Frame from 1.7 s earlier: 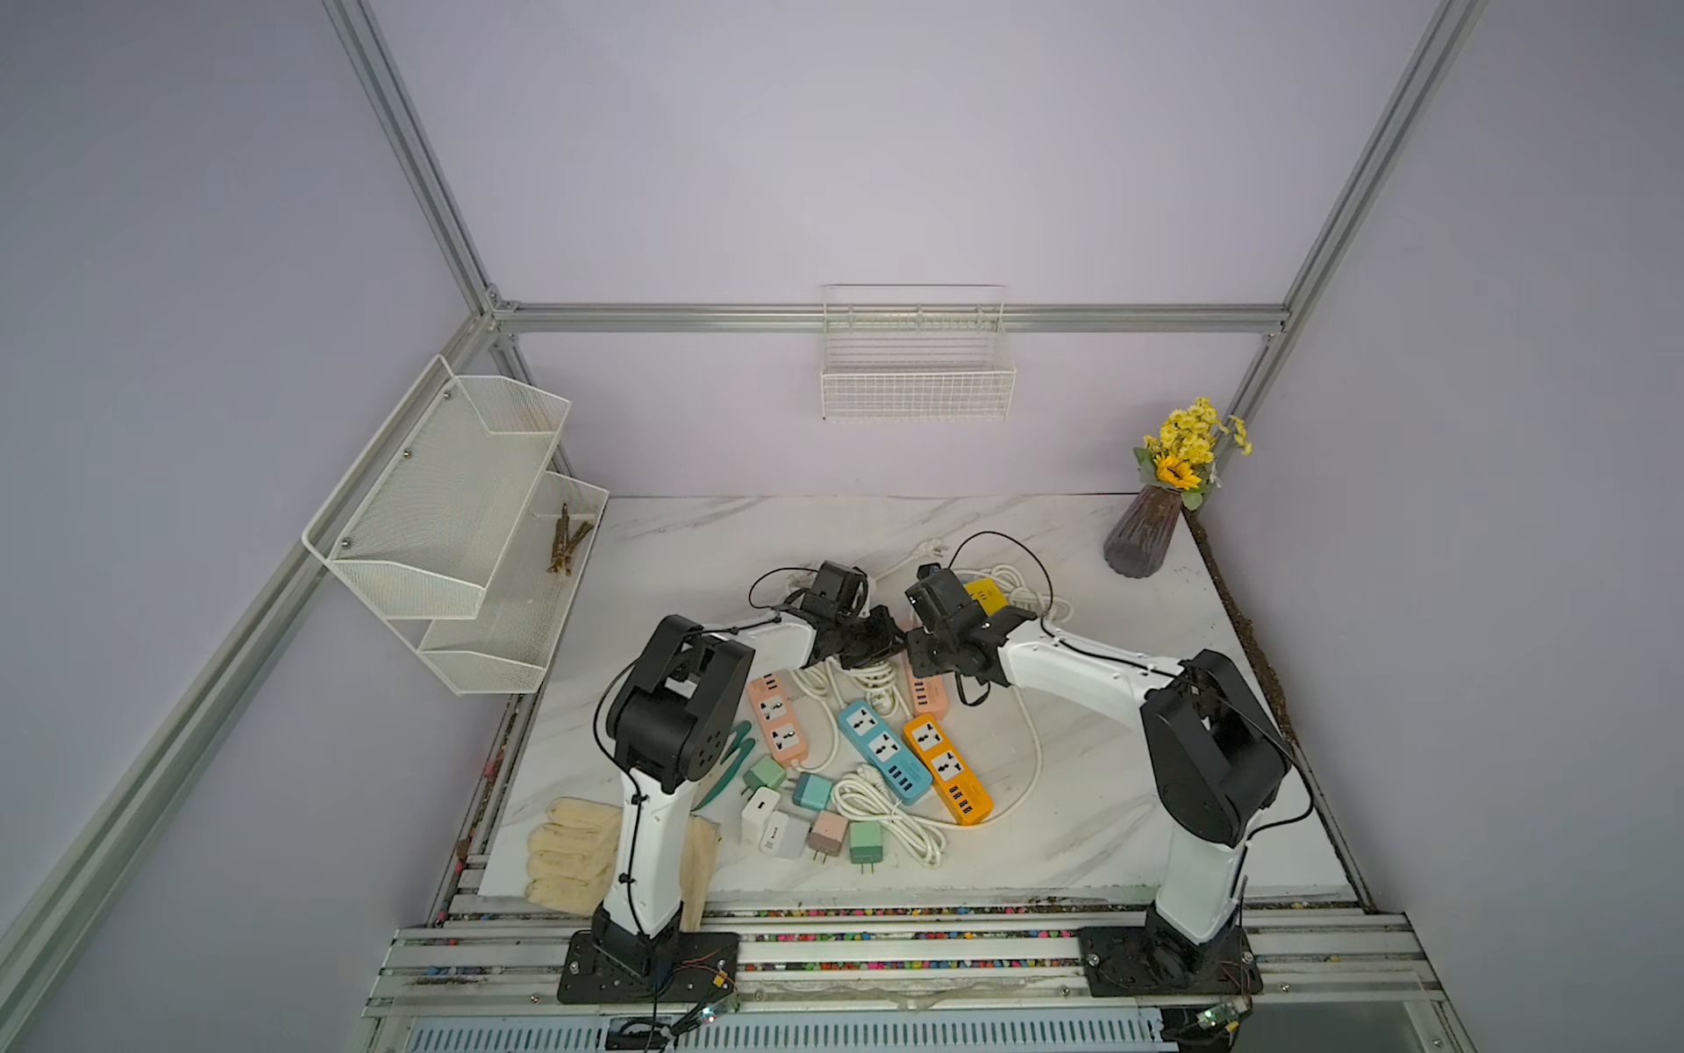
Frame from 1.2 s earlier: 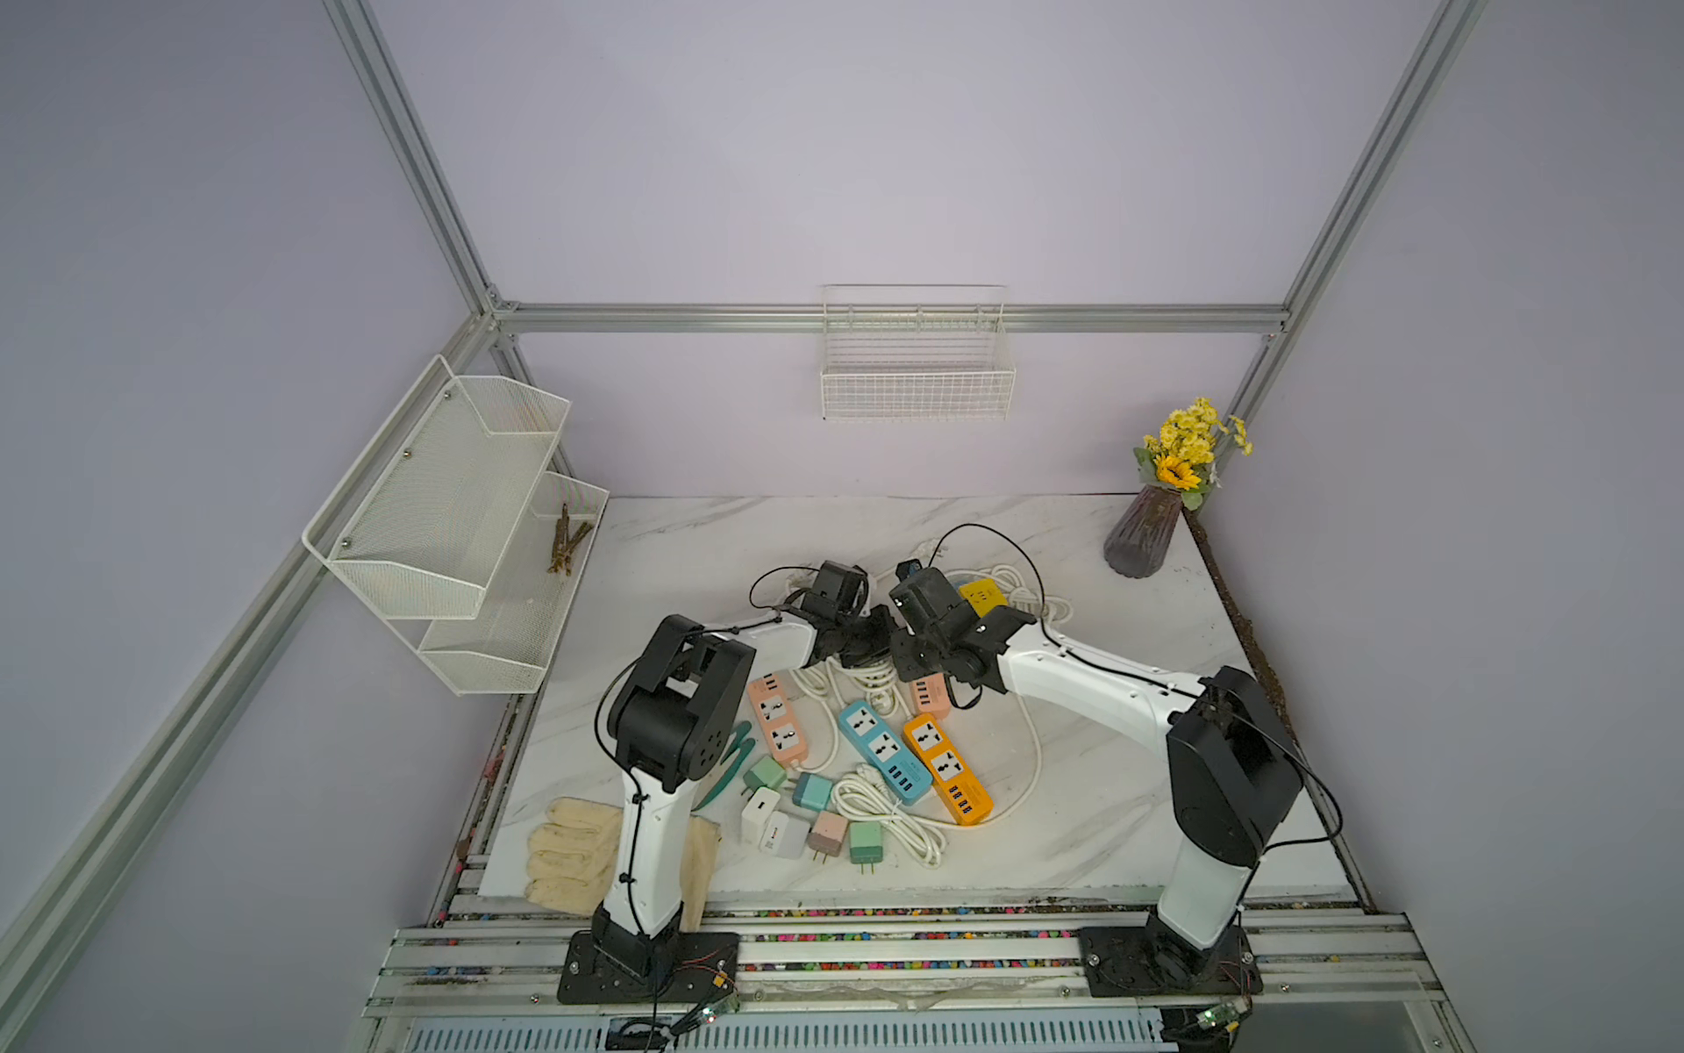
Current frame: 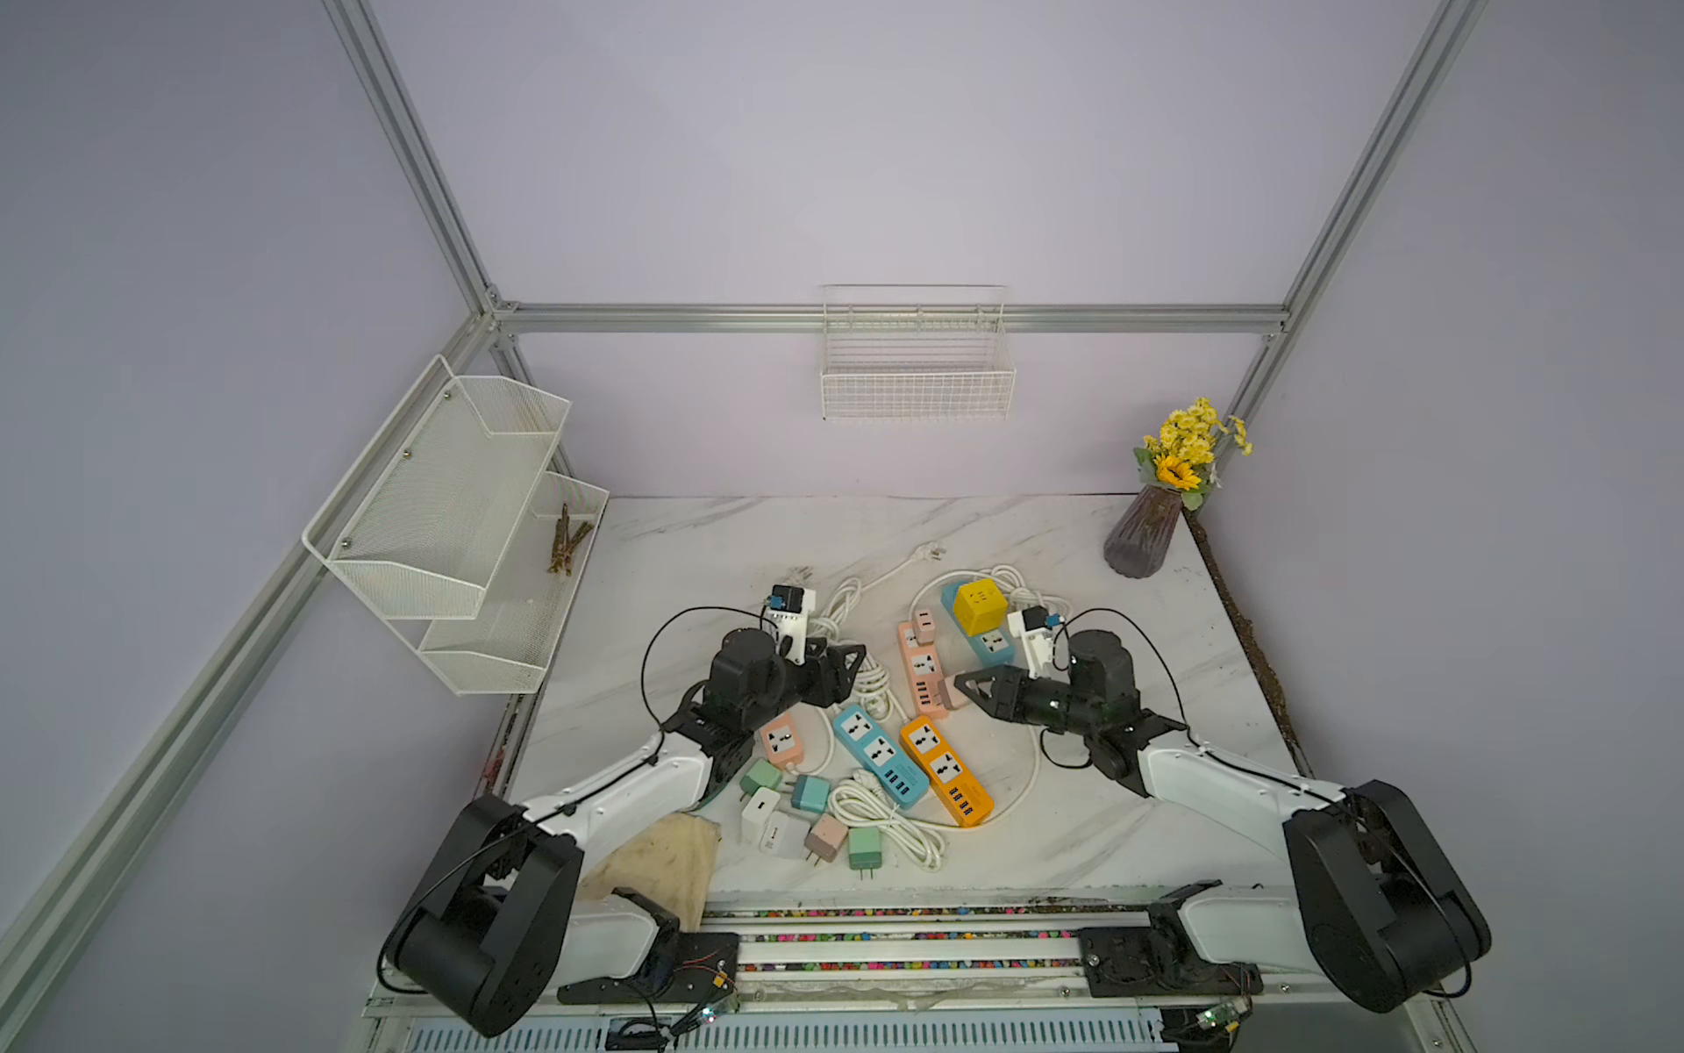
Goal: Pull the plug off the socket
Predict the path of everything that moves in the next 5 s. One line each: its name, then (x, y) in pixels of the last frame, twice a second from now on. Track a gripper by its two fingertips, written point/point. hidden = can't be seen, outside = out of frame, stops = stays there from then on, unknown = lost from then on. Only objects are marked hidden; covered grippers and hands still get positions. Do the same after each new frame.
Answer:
pink plug adapter: (963, 687) (979, 716) stops
robot's left gripper: (826, 642)/(865, 650) (812, 644)/(865, 651) (823, 639)/(873, 649) (833, 636)/(880, 648) (821, 636)/(869, 644) (814, 637)/(863, 641) (815, 641)/(863, 643) (840, 648)/(873, 643) (872, 641)/(885, 635) (895, 650)/(909, 641) (898, 650)/(909, 642)
robot's right gripper: (958, 681)/(967, 683) (982, 705)/(995, 709) (987, 701)/(1016, 709) (987, 693)/(1010, 694) (933, 671)/(955, 673) (901, 608)/(936, 610) (904, 608)/(932, 605) stops

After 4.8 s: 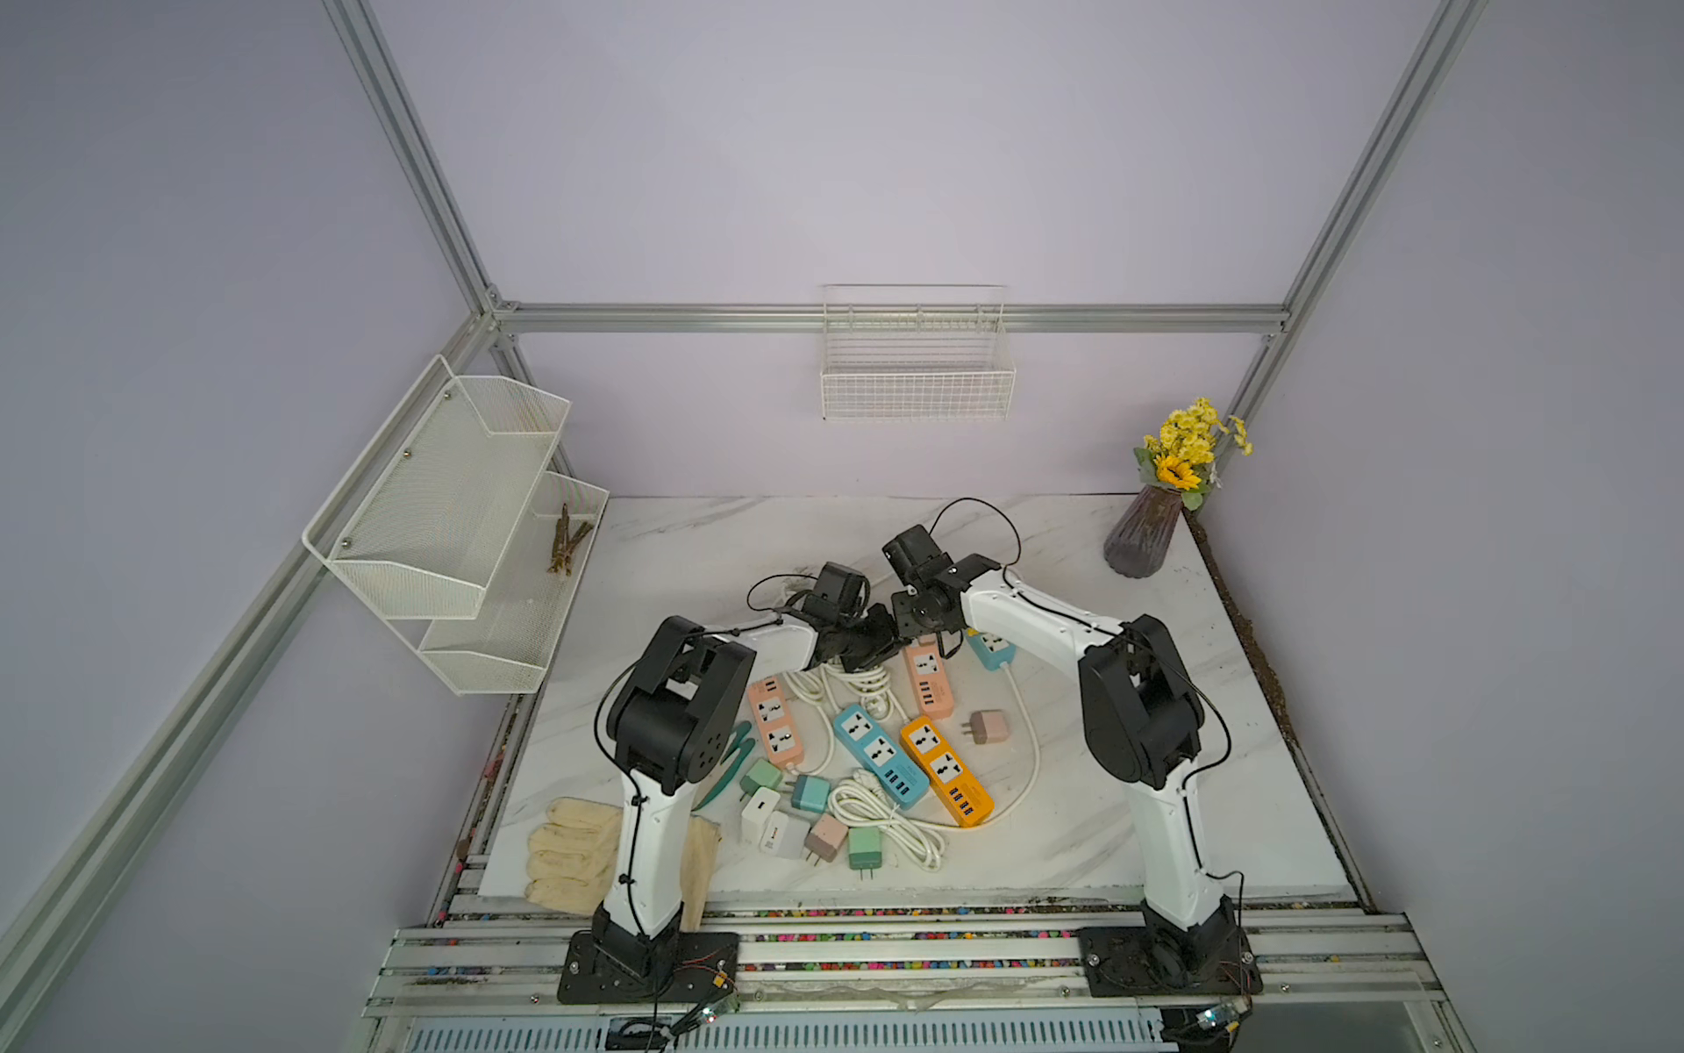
pink plug adapter: hidden hidden hidden (992, 666) (988, 686) (984, 700) stops
robot's left gripper: (898, 650)/(911, 640) (899, 650)/(910, 641) (903, 647)/(915, 639) (887, 614)/(913, 607) (849, 655)/(880, 661) (816, 639)/(864, 651) stops
robot's right gripper: (912, 618)/(929, 614) (918, 614)/(936, 612) (919, 621)/(937, 620) (996, 616)/(1012, 617) (989, 672)/(997, 674) (982, 684)/(991, 686) (978, 678)/(988, 682) (966, 678)/(985, 685) (995, 657)/(1019, 657) (1013, 660)/(1049, 658) (976, 607)/(1027, 600)

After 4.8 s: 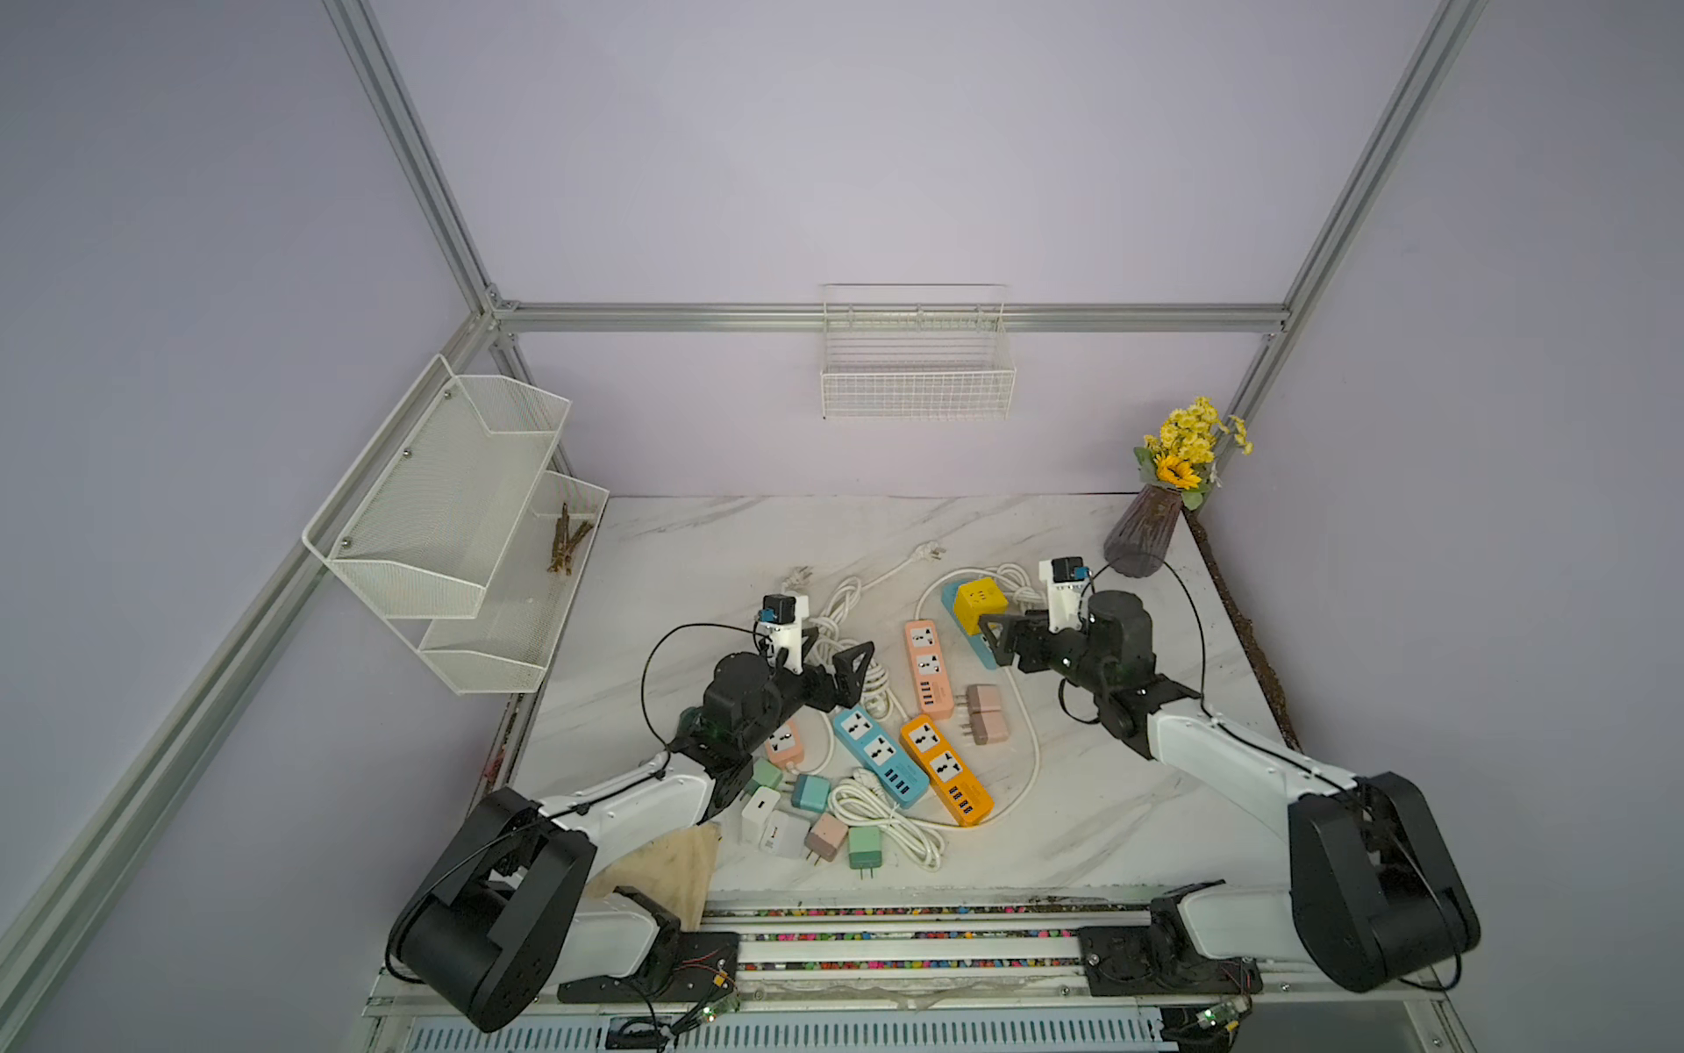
yellow cube plug: (981, 605) (981, 607) (981, 608) (989, 618) (1001, 632) (1002, 632) (1000, 631) (1001, 634) stops
blue power strip: (979, 624) (979, 624) (979, 624) (987, 634) (1001, 650) (1002, 650) (999, 649) (1000, 653) stops
robot's left gripper: (819, 632)/(871, 647) (814, 630)/(867, 644) (814, 630)/(867, 644) (824, 634)/(873, 639) (914, 619)/(934, 606) (953, 621)/(972, 607) (961, 626)/(976, 615) stops
robot's right gripper: (981, 621)/(1025, 616) (962, 593)/(1013, 582) (952, 608)/(989, 593) (967, 624)/(999, 607) (981, 634)/(1014, 619) (981, 634)/(1014, 620) (977, 635)/(1010, 622) (977, 629)/(1010, 620) (978, 626)/(1014, 617) (985, 645)/(1021, 636) (984, 637)/(1020, 630)

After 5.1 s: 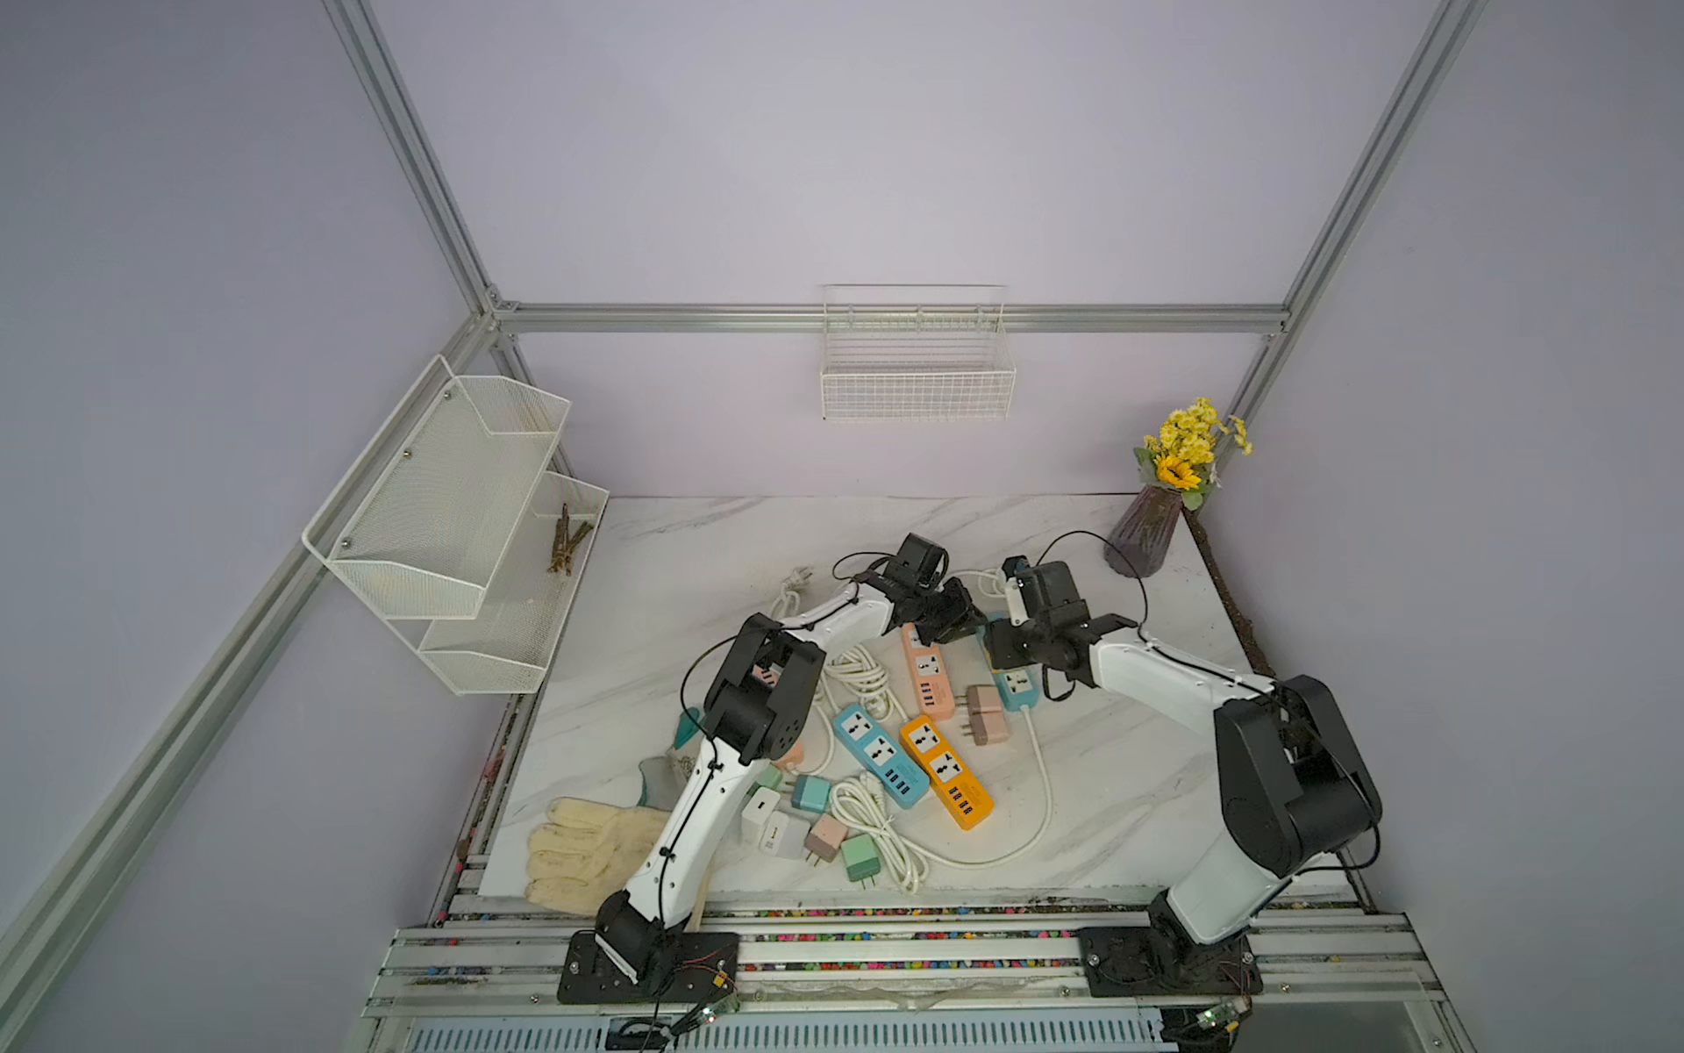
yellow cube plug: (1008, 645) (1008, 637) (1003, 635) (1007, 637) (1021, 639) (1008, 648) (973, 642) (942, 633) (933, 619) (949, 627) (952, 629)
robot's left gripper: (974, 630)/(985, 621) (971, 626)/(982, 617) (973, 630)/(983, 621) (963, 621)/(974, 613) (943, 618)/(958, 610) (862, 613)/(900, 620) (759, 664)/(819, 676) (719, 685)/(782, 690) stops
robot's right gripper: (983, 641)/(1020, 634) (982, 629)/(1019, 624) (982, 642)/(1019, 637) (980, 624)/(1019, 615) (1006, 630)/(1041, 629) (1010, 642)/(1019, 646) (967, 637)/(977, 648) (931, 619)/(949, 631) (925, 604)/(944, 615) (933, 609)/(962, 622) (980, 596)/(1019, 597)

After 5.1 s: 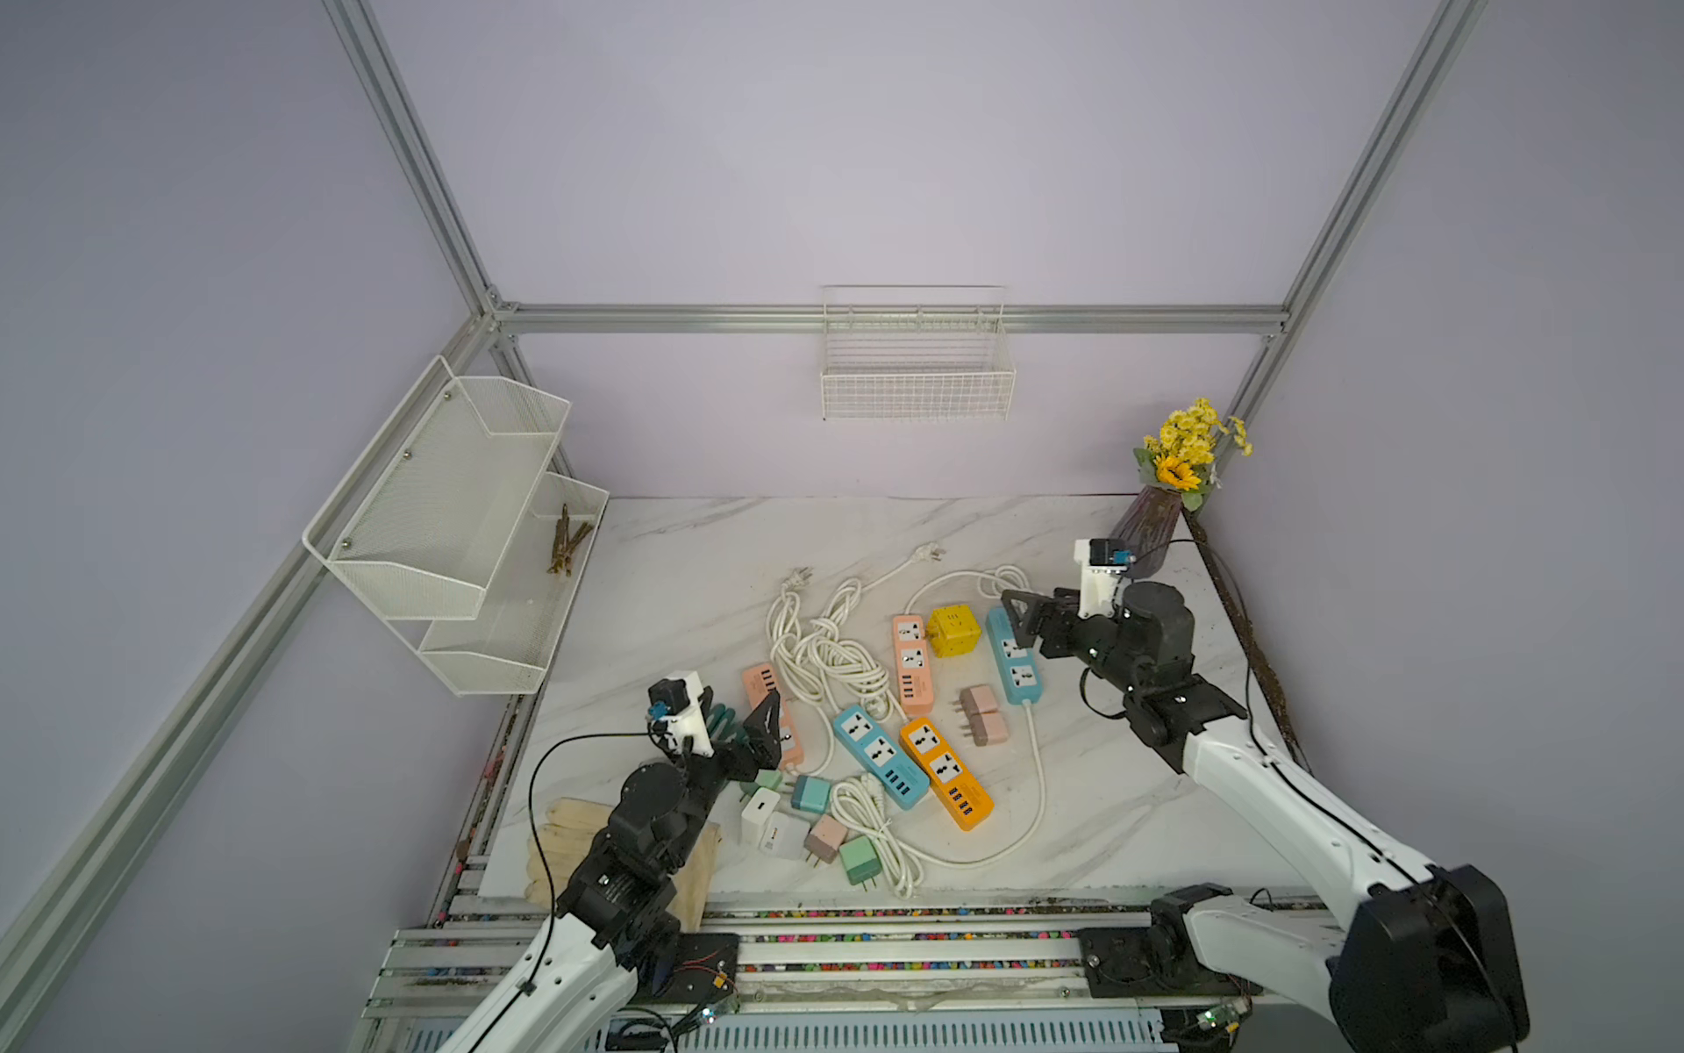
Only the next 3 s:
robot's left gripper: (713, 690)/(777, 693) (711, 692)/(775, 694) (689, 684)/(761, 688) (637, 662)/(702, 658) (647, 650)/(710, 648) stops
robot's right gripper: (1006, 594)/(1056, 594) (1108, 631)/(1172, 651) (1078, 638)/(1141, 645) (1078, 628)/(1142, 634) (1078, 628)/(1142, 634) (1094, 648)/(1161, 657) (1100, 643)/(1167, 654)

